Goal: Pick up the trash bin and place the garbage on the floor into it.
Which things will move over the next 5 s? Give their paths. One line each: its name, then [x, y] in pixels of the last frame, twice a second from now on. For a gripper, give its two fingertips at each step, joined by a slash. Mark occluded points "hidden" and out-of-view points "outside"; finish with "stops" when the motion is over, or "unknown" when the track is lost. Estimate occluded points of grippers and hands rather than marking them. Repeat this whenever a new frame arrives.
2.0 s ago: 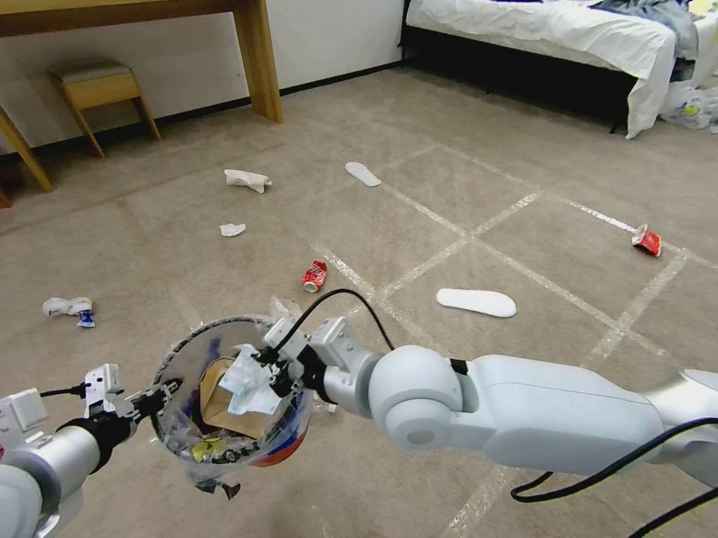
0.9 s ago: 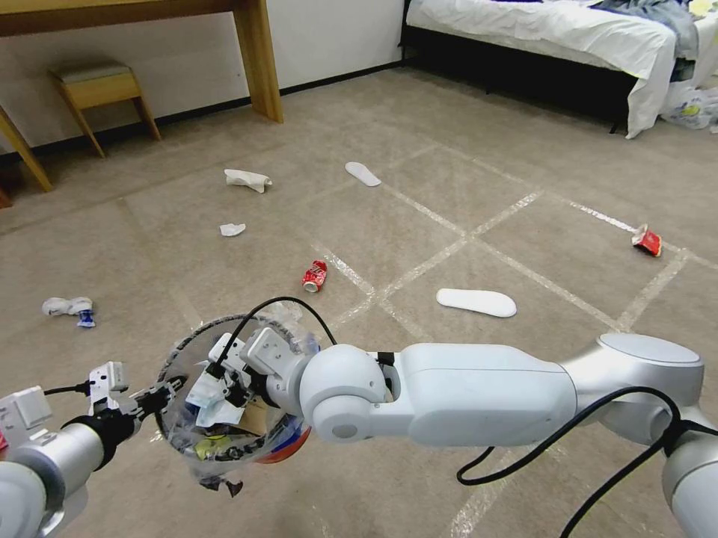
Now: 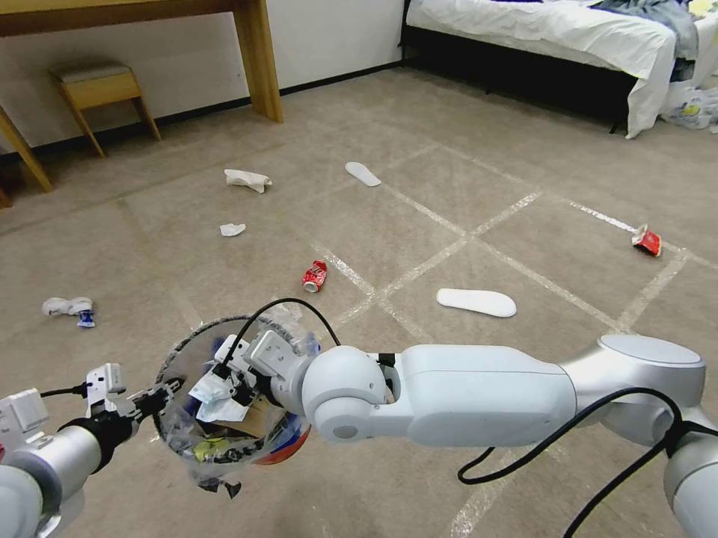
red trash bin with plastic liner: [233, 393] [232, 395] [233, 396] [233, 397] [231, 400] [214, 409] [201, 414] [193, 416] [185, 417] [181, 417] [177, 418]
light blue face mask: [220, 393] [237, 410] [240, 408] [242, 407] [241, 408] [224, 416] [211, 420] [204, 420] [197, 420] [193, 421] [190, 422]
robot's left gripper: [182, 378]/[183, 378] [181, 379]/[182, 378] [181, 378]/[181, 378] [181, 381]/[181, 381] [176, 386]/[177, 385] [162, 393]/[163, 392] [133, 409]/[134, 409] [126, 416]/[127, 415] [125, 413]/[125, 412] [122, 411]/[122, 410] [118, 413]/[119, 413]
robot's right gripper: [226, 367]/[225, 367] [229, 357]/[216, 374] [247, 338]/[212, 386] [269, 302]/[226, 356] [308, 278]/[261, 323] [397, 256]/[349, 277] [447, 263]/[402, 272] [460, 265]/[415, 273] [463, 270]/[420, 278] stops

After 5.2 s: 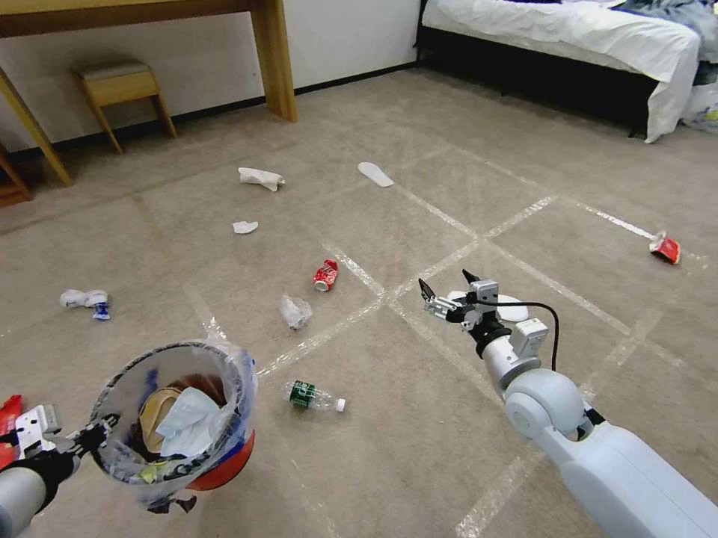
red trash bin with plastic liner: [175, 418] [173, 423] [172, 425] [172, 425] [171, 425] [157, 430] [152, 434] [152, 437] [151, 437] [168, 427] [215, 414]
light blue face mask: [188, 423] [186, 426] [186, 428] [186, 428] [186, 428] [174, 433] [170, 437] [170, 440] [169, 440] [185, 432] [229, 421]
plastic bottle with green label: [314, 397] [332, 393] [342, 392] [343, 392] [343, 392] [343, 392] [343, 392] [343, 393] [344, 394] [351, 349] [356, 244]
crumpled clear plastic wrap: [295, 312] [317, 308] [329, 307] stops
robot's left gripper: [117, 415]/[117, 414] [115, 418]/[116, 418] [113, 421]/[114, 421] [112, 421]/[113, 421] [111, 424]/[111, 424] [95, 433]/[96, 432] [87, 441]/[88, 440] [90, 443]/[91, 443] [89, 443]/[90, 442] [102, 432]/[103, 432] [163, 405]/[164, 405]
robot's right gripper: [466, 271]/[422, 279] [469, 272]/[424, 280] [471, 271]/[426, 280] [438, 291]/[397, 307] [389, 349]/[358, 378] [350, 363]/[332, 399] [344, 368]/[329, 404] [351, 378]/[336, 411] [346, 388]/[339, 401] [346, 360]/[341, 366] [373, 241]/[365, 247]

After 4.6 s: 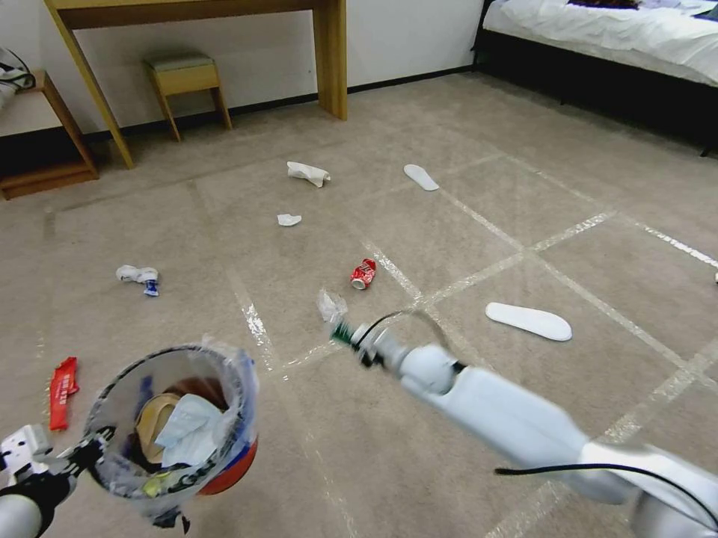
red trash bin with plastic liner: [172, 425] [226, 411] [233, 408] [233, 407] [231, 404] [229, 401] [227, 400] [226, 401] [224, 403] stops
light blue face mask: [188, 430] [239, 418] [247, 415] [248, 412] [247, 413] [246, 414] stops
plastic bottle with green label: [352, 337] [357, 221] [237, 206] [195, 263] [192, 302] [188, 341] [191, 364] [203, 363] [215, 362] [222, 362] [222, 365]
robot's left gripper: [116, 424]/[117, 423] [169, 403]/[170, 402] [178, 396]/[179, 396] [179, 394]/[179, 394] [178, 391]/[179, 390] [176, 389]/[177, 389] [174, 389]/[175, 389] [173, 390]/[174, 390] [171, 392]/[172, 392] stops
robot's right gripper: [361, 327]/[355, 333] [363, 225]/[355, 232] [256, 213]/[245, 221] [209, 272]/[199, 281] [208, 328]/[199, 337] [198, 360]/[189, 371] [205, 367]/[196, 377] [217, 360]/[201, 380] [229, 344]/[189, 391] [225, 336]/[182, 387] [218, 318]/[171, 369]

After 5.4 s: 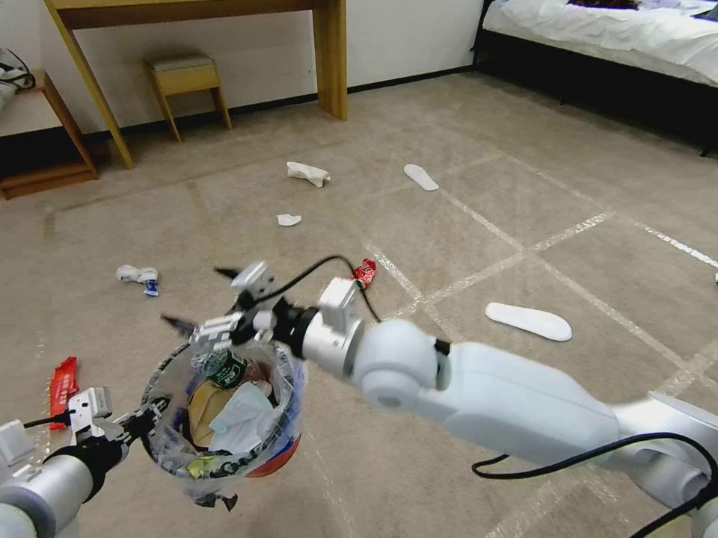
red trash bin with plastic liner: [222, 409] [210, 406] [203, 406] [191, 408] [178, 412] [168, 414] [163, 412] [163, 405] stops
light blue face mask: [241, 419] [231, 418] [224, 418] [213, 419] [201, 423] [192, 425] [187, 424] [187, 416] stops
plastic bottle with green label: [224, 368] [218, 368] [214, 369] [204, 371] [192, 375] [183, 378] [178, 377] [178, 369] stops
crumpled clear plastic wrap: hidden [331, 307] [331, 307] [331, 307] [331, 307] [331, 307] [332, 314] [331, 333] [332, 357] [331, 380] [329, 403]
robot's left gripper: [167, 397]/[168, 397] [155, 397]/[156, 396] [145, 396]/[146, 396] [128, 400]/[129, 399] [118, 407]/[119, 406] [108, 413]/[108, 412] [102, 411]/[102, 411] [101, 404]/[102, 403] stops
robot's right gripper: [223, 264]/[169, 310] [368, 153]/[316, 170] [600, 150]/[535, 152] [650, 220]/[580, 217] [631, 255]/[566, 248] [621, 262]/[558, 255] [614, 266]/[553, 261] [620, 265]/[557, 259] [616, 268]/[554, 263] [615, 268]/[553, 264] [611, 268]/[549, 264]

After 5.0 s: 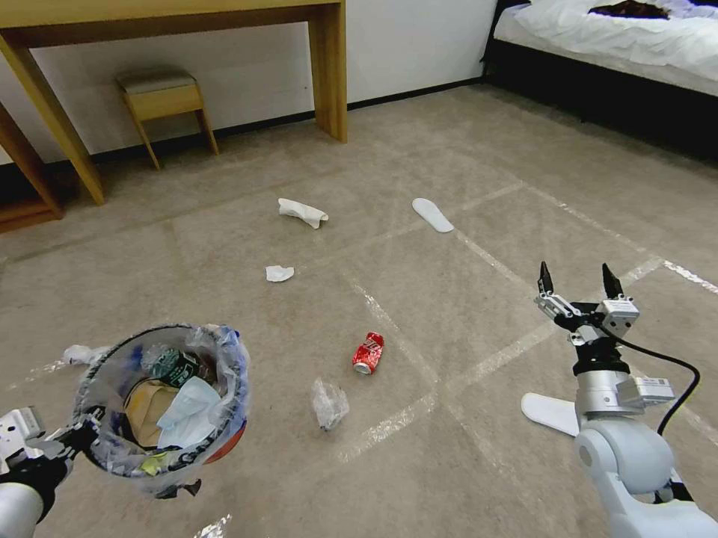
red trash bin with plastic liner: [162, 403] [162, 403] [157, 405] [154, 408] [146, 413] [137, 419] [134, 421] [128, 425] [121, 429] stops
light blue face mask: [188, 412] [188, 413] [184, 414] [181, 416] [174, 422] [165, 428] [162, 430] [156, 433] [150, 437] stops
plastic bottle with green label: [177, 367] [176, 367] [173, 369] [170, 372] [161, 378] [151, 384] [148, 387] [142, 391] [136, 394] stops
crumpled clear plastic wrap: [329, 405] [331, 417] stops
robot's left gripper: [102, 404]/[103, 404] [100, 405]/[100, 405] [98, 406]/[98, 405] [94, 410]/[95, 410] [80, 418]/[81, 418] [73, 427]/[74, 426] [70, 430]/[71, 429] [66, 436]/[67, 435] [55, 440]/[56, 439] stops
robot's right gripper: [610, 268]/[549, 264] [602, 269]/[541, 267] [590, 266]/[530, 265] [528, 246]/[477, 246] [431, 323]/[389, 325] [403, 368]/[363, 372] [383, 392]/[345, 405] [352, 409]/[315, 427] [344, 409]/[309, 429] [344, 407]/[311, 425] [335, 410]/[320, 419]

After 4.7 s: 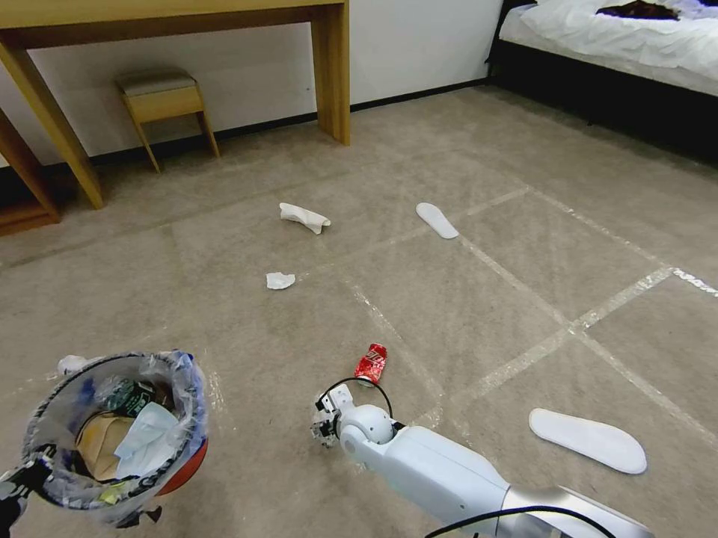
red trash bin with plastic liner: [117, 433] [118, 432] [122, 426] [165, 389] [220, 373] stops
light blue face mask: [146, 439] [147, 438] [151, 434] [187, 397] [234, 384] stops
plastic bottle with green label: [130, 397] [132, 396] [138, 391] [179, 358] [232, 344] stops
crumpled clear plastic wrap: [331, 419] [332, 417] [338, 386] [337, 306] [323, 251] [276, 265] [221, 297] [199, 327] [186, 356] [196, 355] [217, 353]
robot's left gripper: [51, 443]/[52, 442] [53, 441]/[54, 440] [58, 434]/[59, 434] [104, 394]/[104, 393] [175, 364]/[176, 363] [181, 365]/[182, 365] [174, 363]/[174, 362] stops
robot's right gripper: [341, 408]/[314, 423] [332, 410]/[325, 415] [334, 382]/[334, 382] [334, 307]/[334, 307] [322, 244]/[322, 244] [255, 222]/[255, 222] [215, 290]/[214, 290] [199, 349]/[198, 349] [197, 359]/[197, 359] [203, 354]/[203, 354] [220, 354]/[217, 356]

